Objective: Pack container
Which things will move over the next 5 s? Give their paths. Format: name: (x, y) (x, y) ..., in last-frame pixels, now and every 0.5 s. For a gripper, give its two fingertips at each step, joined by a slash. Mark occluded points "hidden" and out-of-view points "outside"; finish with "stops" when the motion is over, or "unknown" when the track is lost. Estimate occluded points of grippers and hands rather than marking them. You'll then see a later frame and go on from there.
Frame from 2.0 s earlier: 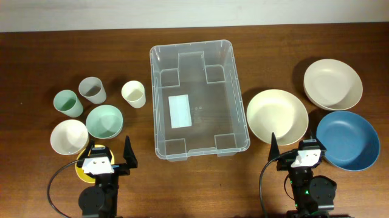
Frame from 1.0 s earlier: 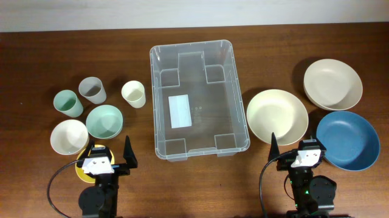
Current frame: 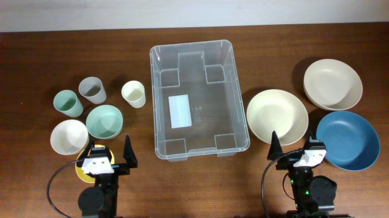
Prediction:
large cream bowl: (277, 117) (277, 117) (277, 117) (277, 117) (276, 117) (273, 115) (271, 112) (264, 101) (241, 91) (210, 79) (191, 82)
robot's left gripper: (94, 139)/(127, 136) (82, 128)/(119, 124) (81, 115)/(118, 110) stops
robot's right gripper: (274, 132)/(306, 132) (283, 125)/(314, 130) (279, 112)/(312, 120) (306, 112)/(331, 133) (287, 118)/(308, 137) (284, 123)/(297, 133) (287, 128)/(287, 128) (301, 108)/(301, 108) (285, 86)/(285, 86) (231, 68)/(231, 68) (213, 77)/(213, 77)

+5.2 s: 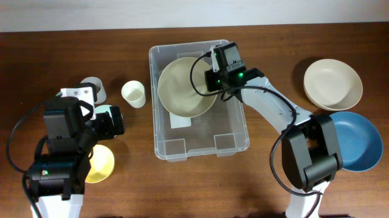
large beige bowl: (333, 85) (333, 85) (333, 85) (333, 85) (333, 85) (336, 85) (338, 85) (338, 82) (307, 40) (266, 57) (225, 74)
robot's left gripper: (81, 113)/(118, 108) (81, 113)/(118, 108) (81, 113)/(118, 109) (81, 113)/(118, 109) (81, 113)/(118, 109) (81, 113)/(118, 109) (81, 113)/(118, 109) (81, 113)/(118, 109) (81, 113)/(118, 109) (38, 127)/(74, 109) (42, 126)/(78, 109)
robot's right gripper: (211, 76)/(211, 76) (206, 77)/(212, 75) (227, 49)/(248, 43) (295, 72)/(321, 72) (299, 90)/(323, 92) (305, 86)/(315, 87) (310, 83)/(310, 83) (309, 80)/(309, 80) (247, 45)/(247, 45) (183, 87)/(183, 87) (176, 104)/(176, 103)

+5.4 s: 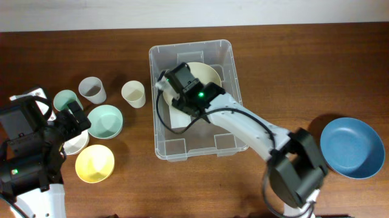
large blue bowl: (353, 148) (353, 148) (353, 148) (353, 148) (353, 148) (354, 149) (347, 124) (296, 72) (220, 57) (196, 74) (192, 87)
robot's right gripper: (181, 96)/(187, 86) (301, 64)/(325, 71) (333, 104)/(349, 118) (319, 120)/(334, 133) (320, 125)/(335, 136) (332, 133)/(332, 133) (326, 124)/(326, 124) (267, 67)/(267, 67) (196, 89)/(196, 89) (186, 98)/(186, 97) (184, 103)/(191, 85)

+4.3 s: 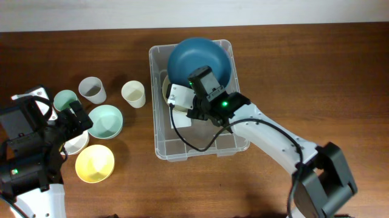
large blue bowl: (199, 65) (192, 88) stops
cream cup: (134, 94) (134, 94) (134, 94) (134, 94) (134, 94) (134, 94) (134, 94) (134, 94) (136, 95) (143, 88) (195, 110)
robot's left gripper: (47, 124)/(82, 108) (47, 125)/(82, 108) (47, 125)/(82, 108) (47, 125)/(82, 108) (48, 125)/(82, 108) (90, 83)/(124, 83) (113, 78)/(140, 78) (118, 92)/(142, 91) (128, 95)/(133, 94) (126, 77)/(126, 77) (193, 83)/(193, 83)
robot's right gripper: (188, 98)/(188, 97) (183, 107)/(188, 88) (229, 73)/(246, 66) (253, 104)/(267, 104) (241, 106)/(254, 105) (274, 93)/(292, 94) (274, 96)/(293, 97) (274, 96)/(293, 98) (274, 96)/(293, 98) (278, 96)/(297, 98) (316, 103)/(333, 113)

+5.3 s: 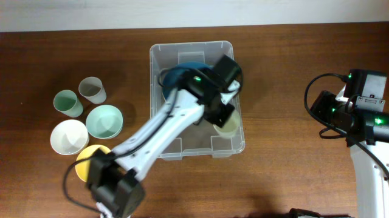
cream cup: (227, 123) (223, 136) stops
green cup: (68, 104) (68, 104) (68, 104) (68, 104) (68, 104) (64, 96) (83, 63) (197, 102) (222, 128) (222, 135) (222, 135)
robot's left gripper: (217, 115)/(217, 115) (211, 129)/(217, 132) (152, 84)/(184, 89) (32, 105)/(64, 87) (45, 121)/(68, 105) (59, 110)/(59, 110) (66, 63)/(66, 63) (195, 94)/(196, 94) (213, 126)/(221, 129) (155, 89)/(187, 95) (49, 84)/(79, 70)

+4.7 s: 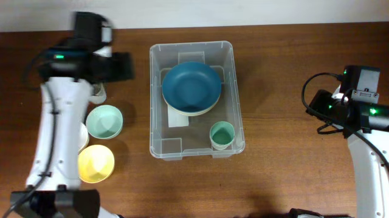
grey cup: (92, 90) (92, 90) (130, 86) (168, 83) (200, 94) (223, 128) (223, 130) stops
robot's left gripper: (88, 74)/(123, 68) (61, 93)/(89, 79) (88, 92)/(88, 92) (114, 53)/(115, 53) (200, 100)/(200, 100) (210, 117)/(215, 120) (156, 98)/(188, 106) (32, 122)/(66, 100) (40, 162)/(59, 135) (54, 161)/(67, 141) (63, 150)/(63, 150)

